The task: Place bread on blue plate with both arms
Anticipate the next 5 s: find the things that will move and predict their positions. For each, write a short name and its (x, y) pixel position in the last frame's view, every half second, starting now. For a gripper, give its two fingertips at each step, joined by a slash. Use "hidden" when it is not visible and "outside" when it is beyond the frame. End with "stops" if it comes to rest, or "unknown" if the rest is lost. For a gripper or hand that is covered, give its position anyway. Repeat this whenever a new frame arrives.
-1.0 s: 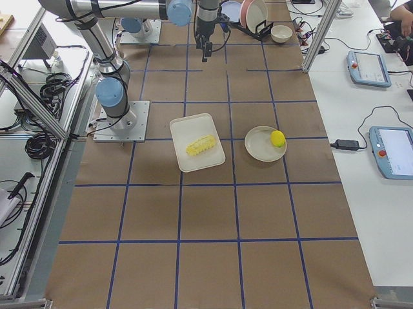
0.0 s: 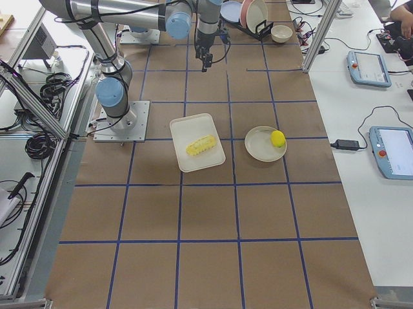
yellow bread loaf: (201, 145) (201, 145) (201, 145) (201, 145) (201, 145) (200, 144) (197, 134) (191, 112) (187, 92) (190, 81) (192, 70)
blue plate: (232, 12) (232, 12) (232, 12) (232, 12) (232, 12) (232, 10) (231, 6) (228, 2) (224, 1) (221, 13) (224, 35)
left gripper: (205, 71)/(205, 68) (206, 99)/(206, 95) (208, 126)/(206, 121) (208, 139)/(206, 133) (208, 148)/(206, 142) (206, 148)/(204, 143) (203, 136)/(201, 132) (196, 115)/(195, 110) (193, 95)/(191, 91) (196, 84)/(195, 80) (198, 74)/(197, 69)

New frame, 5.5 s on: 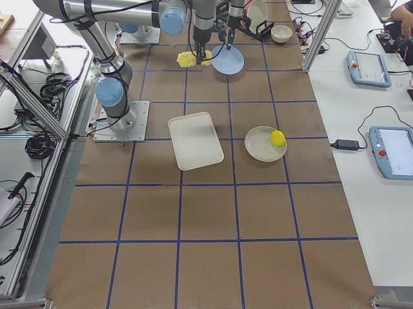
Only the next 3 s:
yellow bread loaf: (194, 59) (206, 59) (219, 59) (225, 61) (227, 63) (229, 66) (230, 67)
left gripper: (200, 63)/(199, 59) (212, 63)/(211, 59) (223, 63)/(222, 59) (230, 63)/(228, 58) (231, 63)/(230, 58) (232, 63)/(231, 58) (230, 66)/(229, 61)

